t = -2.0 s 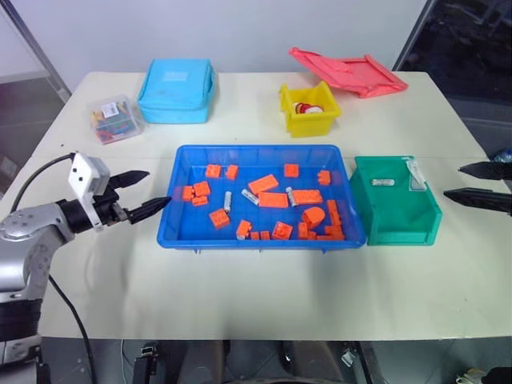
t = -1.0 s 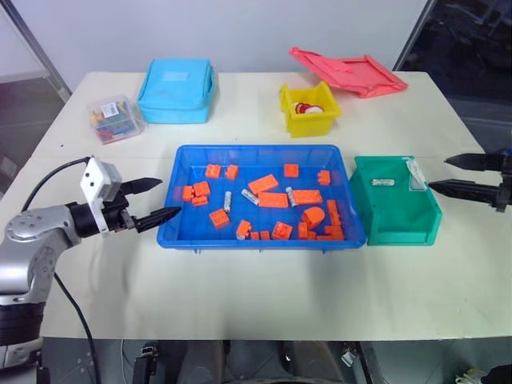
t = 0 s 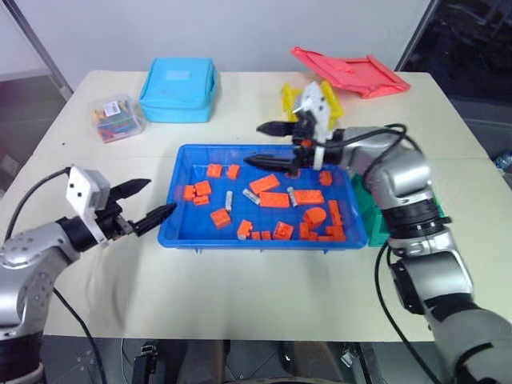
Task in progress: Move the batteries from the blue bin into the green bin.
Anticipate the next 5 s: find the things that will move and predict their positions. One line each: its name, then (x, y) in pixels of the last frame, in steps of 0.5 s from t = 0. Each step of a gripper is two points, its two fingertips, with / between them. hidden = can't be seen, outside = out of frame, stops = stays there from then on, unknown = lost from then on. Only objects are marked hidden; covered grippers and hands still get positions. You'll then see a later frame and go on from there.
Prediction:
white battery: (229, 201) (227, 201) (226, 202) (226, 202) (226, 202) (225, 202) (224, 202) (226, 190) (300, 160) (397, 172) hidden
square orange brick: (220, 218) (218, 218) (217, 218) (214, 218) (213, 217) (211, 217) (207, 217) (206, 217) (207, 217) stops
left gripper: (151, 180)/(177, 204) (150, 179)/(177, 205) (148, 178)/(177, 206) (147, 182)/(175, 210) (147, 188)/(173, 217) (146, 190)/(172, 219) (147, 189)/(173, 218) (148, 187)/(175, 218) (176, 177)/(196, 209) (208, 168)/(221, 202) (193, 179)/(208, 210)
right gripper: (256, 129)/(243, 159) (242, 156)/(233, 186) (229, 182)/(222, 212) (227, 181)/(220, 211) (227, 180)/(220, 211) (226, 184)/(220, 215) (222, 189)/(217, 216) (224, 179)/(219, 201) (299, 149)/(290, 172) (400, 159)/(383, 182) (357, 164)/(341, 193)

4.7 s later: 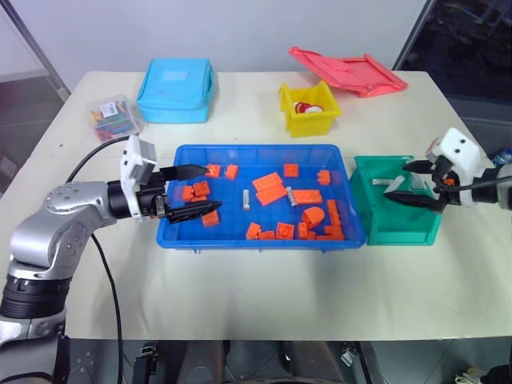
white battery: (394, 185) hidden hidden (376, 194) (375, 194) (374, 194) hidden (379, 196) (381, 196) (378, 195) hidden
white battery: (246, 199) (246, 199) (247, 199) (246, 199) (246, 198) (247, 179) (292, 149) (377, 161) (411, 198) (405, 215) (408, 217)
left gripper: (209, 170)/(222, 203) (182, 185)/(199, 215) (159, 197)/(181, 225) (154, 196)/(179, 224) (152, 192)/(179, 221) (156, 187)/(182, 215) (184, 175)/(204, 206) (221, 165)/(233, 201) (225, 164)/(237, 199) (214, 161)/(226, 195) (206, 165)/(223, 198)
right gripper: (402, 167)/(383, 194) (326, 162)/(313, 192) (261, 165)/(253, 197) (243, 186)/(238, 216) (243, 187)/(238, 212) (245, 169)/(240, 191) (291, 139)/(282, 163) (379, 150)/(362, 174) (411, 170)/(390, 192) (346, 126)/(325, 158) (329, 158)/(312, 188)

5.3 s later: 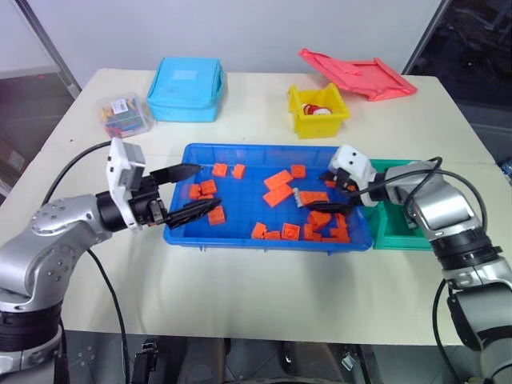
white battery: (298, 198) (296, 197) (299, 196) (298, 193) (296, 193) (295, 192) (299, 189) (302, 187) (298, 193) (338, 159) (387, 174)
long orange brick: (314, 198) (312, 198) (317, 198) (306, 204) (291, 210) (279, 216) (284, 218) (289, 220) stops
left gripper: (202, 167)/(222, 200) (201, 161)/(222, 194) (198, 160)/(221, 192) (195, 160)/(218, 192) (192, 159)/(214, 191) (189, 160)/(210, 191) (188, 159)/(210, 190) (187, 159)/(210, 190) (190, 162)/(211, 194) (194, 162)/(211, 197) (215, 168)/(226, 204)
right gripper: (318, 177)/(305, 206) (316, 178)/(305, 206) (308, 189)/(300, 206) (298, 187)/(290, 206) (285, 185)/(275, 208) (280, 174)/(266, 202) (289, 177)/(275, 203) (299, 180)/(284, 205) (298, 186)/(291, 194) (336, 153)/(330, 161) (387, 167)/(379, 177)

